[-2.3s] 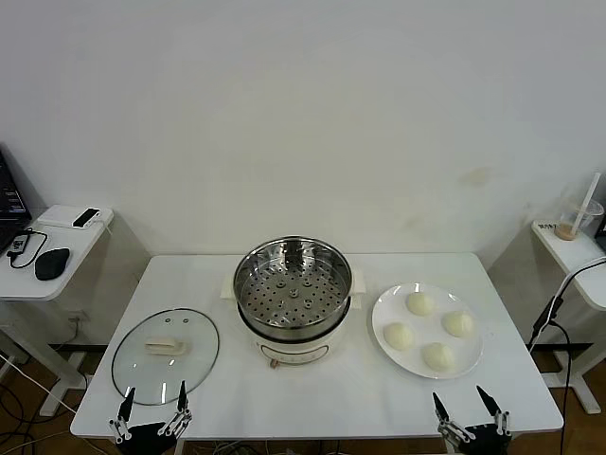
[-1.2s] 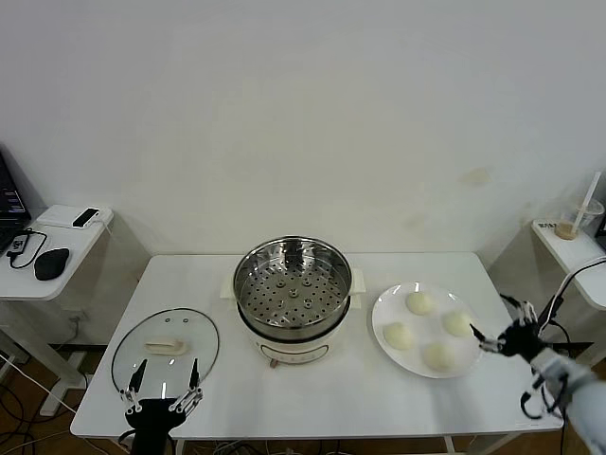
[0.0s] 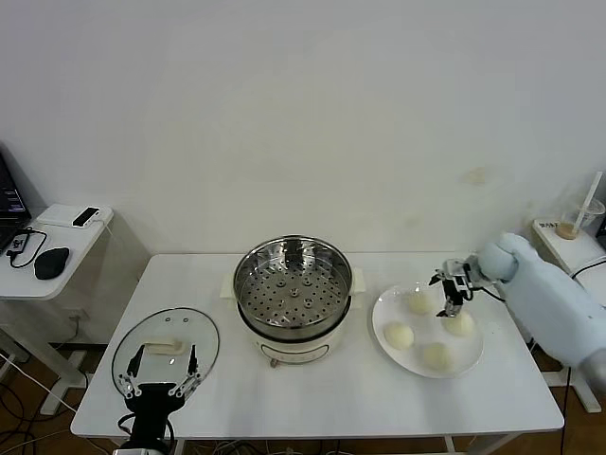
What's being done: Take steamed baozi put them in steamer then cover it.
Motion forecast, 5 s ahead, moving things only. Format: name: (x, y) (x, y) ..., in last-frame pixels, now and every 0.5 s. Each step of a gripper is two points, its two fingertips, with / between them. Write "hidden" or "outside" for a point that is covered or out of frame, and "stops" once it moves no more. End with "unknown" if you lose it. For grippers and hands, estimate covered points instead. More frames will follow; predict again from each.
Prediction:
white baozi: (420, 303) (420, 303) (420, 303) (420, 292) (410, 258) (344, 248) (298, 249) (291, 261) stops
robot's left gripper: (146, 347)/(195, 347) (141, 344)/(190, 344) (140, 342)/(189, 342) (139, 342)/(188, 341) (143, 338)/(192, 338) (134, 335)/(184, 335) (125, 333)/(175, 331) (120, 332)/(171, 329) (120, 328)/(171, 325) (116, 319)/(168, 318) (125, 313)/(176, 313)
robot's right gripper: (428, 287)/(434, 316) (418, 289)/(425, 317) (416, 295)/(421, 314) (423, 282)/(428, 301) (400, 223)/(406, 244) (320, 219)/(331, 240) (283, 249)/(300, 265) (283, 256)/(302, 268) (283, 245)/(310, 264) (321, 214)/(341, 245) (408, 269)/(418, 304)

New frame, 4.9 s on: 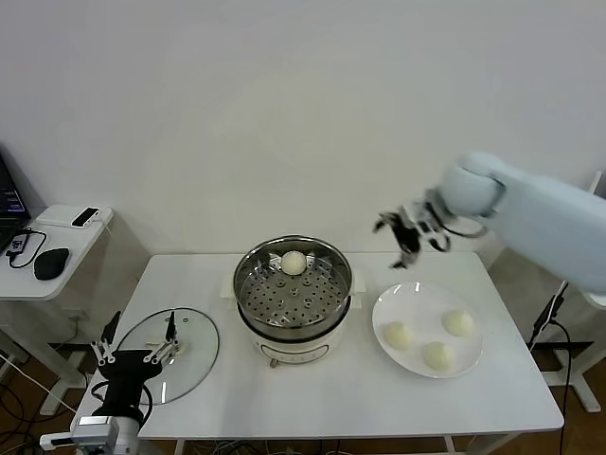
white baozi: (399, 336) (399, 336) (399, 336) (399, 336) (407, 321) (410, 296) (369, 250) (293, 260) (261, 279) (258, 284) (257, 285)
robot's left gripper: (123, 313)/(174, 314) (122, 311)/(174, 312) (117, 316)/(168, 316) (117, 317)/(168, 317) (118, 316)/(169, 316) (123, 312)/(174, 313) (121, 308)/(173, 309) (114, 308)/(167, 308) stops
robot's right gripper: (395, 251)/(406, 286) (427, 309)/(437, 344) (406, 314)/(415, 346) (395, 320)/(401, 347) (399, 319)/(404, 341) (418, 273)/(422, 296) (352, 234)/(357, 260) (279, 253)/(282, 278) (260, 270)/(263, 294) (263, 261)/(266, 293) (314, 237)/(325, 270)

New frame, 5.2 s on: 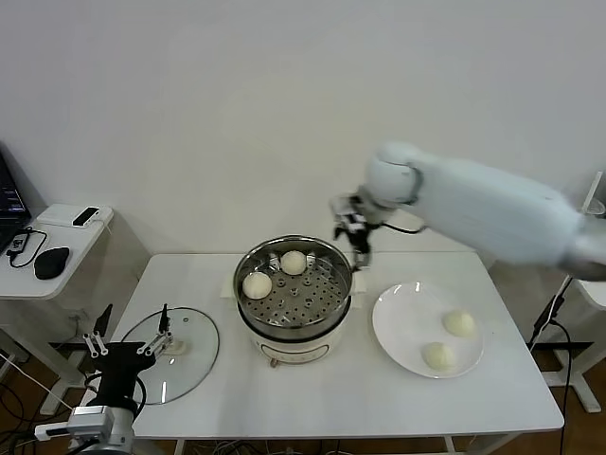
white baozi: (438, 356) (438, 356) (438, 356) (437, 352) (431, 328) (426, 304) (397, 262) (321, 260) (287, 292) (283, 305) (283, 308)
robot's left gripper: (114, 306)/(167, 306) (123, 310)/(174, 311) (126, 314)/(177, 315) (127, 315)/(177, 316) (128, 314)/(178, 315) (127, 313)/(178, 313) (121, 311)/(173, 312) (108, 314)/(161, 313) (102, 314)/(155, 312) (101, 313)/(155, 312) (109, 310)/(162, 310)
robot's right gripper: (354, 247)/(367, 280) (421, 303)/(434, 338) (442, 333)/(455, 367) (437, 338)/(449, 371) (437, 344)/(445, 368) (433, 316)/(440, 339) (390, 241)/(396, 265) (308, 248)/(318, 271) (278, 286)/(294, 306) (272, 293)/(296, 318) (312, 256)/(331, 288)

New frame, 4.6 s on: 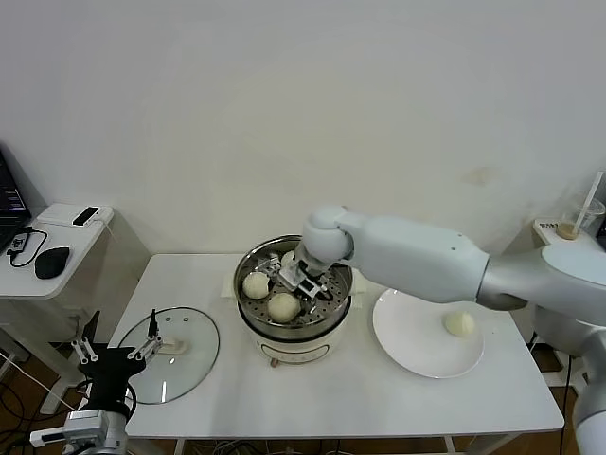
white baozi: (458, 323) (458, 323) (458, 323) (458, 323) (458, 323) (458, 322) (443, 290) (386, 251) (320, 265) (317, 281) (319, 283)
robot's left gripper: (101, 313)/(155, 311) (112, 308)/(165, 309) (126, 307)/(177, 310) (123, 309)/(174, 311) (124, 311)/(174, 313) (123, 311)/(174, 313) (125, 308)/(175, 310) (125, 306)/(176, 308) (119, 307)/(171, 308) stops
robot's right gripper: (272, 288)/(297, 314) (333, 252)/(349, 286) (429, 288)/(439, 322) (466, 301)/(473, 333) (460, 306)/(465, 336) (459, 313)/(462, 334) (445, 279)/(448, 300) (374, 225)/(378, 249) (323, 256)/(325, 280) (321, 270)/(322, 293) (324, 253)/(323, 286)

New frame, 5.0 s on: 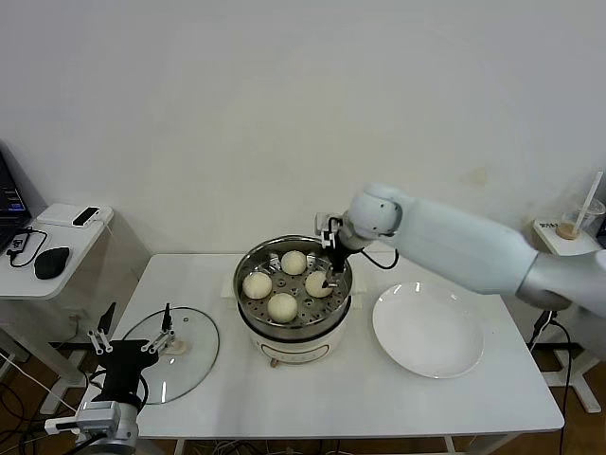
glass lid with cream handle: (166, 356) (166, 356) (166, 356) (166, 356) (166, 356) (166, 356) (166, 356) (165, 355) (161, 349) (144, 326) (166, 300)
robot's left gripper: (117, 305)/(169, 306) (119, 306)/(170, 306) (128, 313)/(178, 315) (135, 325)/(172, 341) (152, 341)/(165, 364) (156, 329)/(162, 352) (157, 316)/(161, 339) (159, 318)/(162, 333) (158, 320)/(159, 322) (142, 297)/(143, 300) (136, 260)/(138, 263)
robot's right gripper: (324, 253)/(323, 286) (323, 225)/(314, 260) (362, 201)/(333, 230) (478, 255)/(438, 264) (519, 301)/(476, 304) (527, 326)/(482, 327) (530, 336)/(484, 336) (525, 337)/(480, 338) (516, 334)/(471, 335) (498, 327)/(455, 332) (488, 330)/(447, 336)

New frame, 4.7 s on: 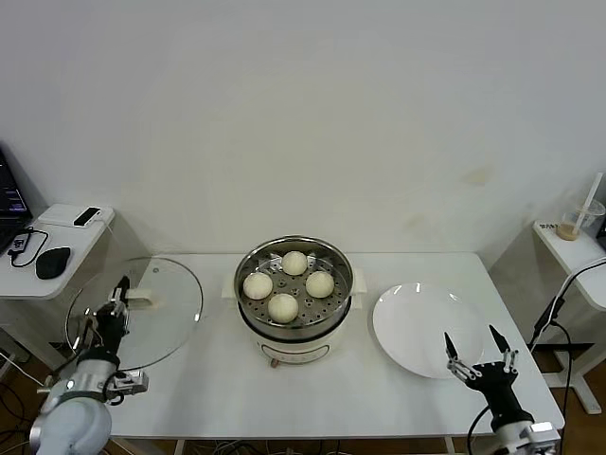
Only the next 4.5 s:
glass lid with cream handle: (134, 314) (187, 292) (238, 273) (280, 274) (296, 278) (296, 280) stops
robot's left gripper: (129, 281)/(130, 283) (163, 252)/(165, 255) (229, 238)/(230, 240) (272, 235)/(273, 238) (293, 241)/(293, 244) (290, 246)/(291, 249) (288, 248)/(288, 251) (288, 243)/(290, 258) (290, 244)/(297, 273) (244, 256)/(277, 281)
robot's right gripper: (492, 326)/(450, 331) (486, 336)/(445, 341) (462, 341)/(422, 348) (444, 344)/(406, 353) (437, 346)/(399, 356) (431, 347)/(394, 357) (426, 348)/(389, 359) (423, 348)/(386, 359) (424, 349)/(387, 361) (429, 348)/(392, 359)

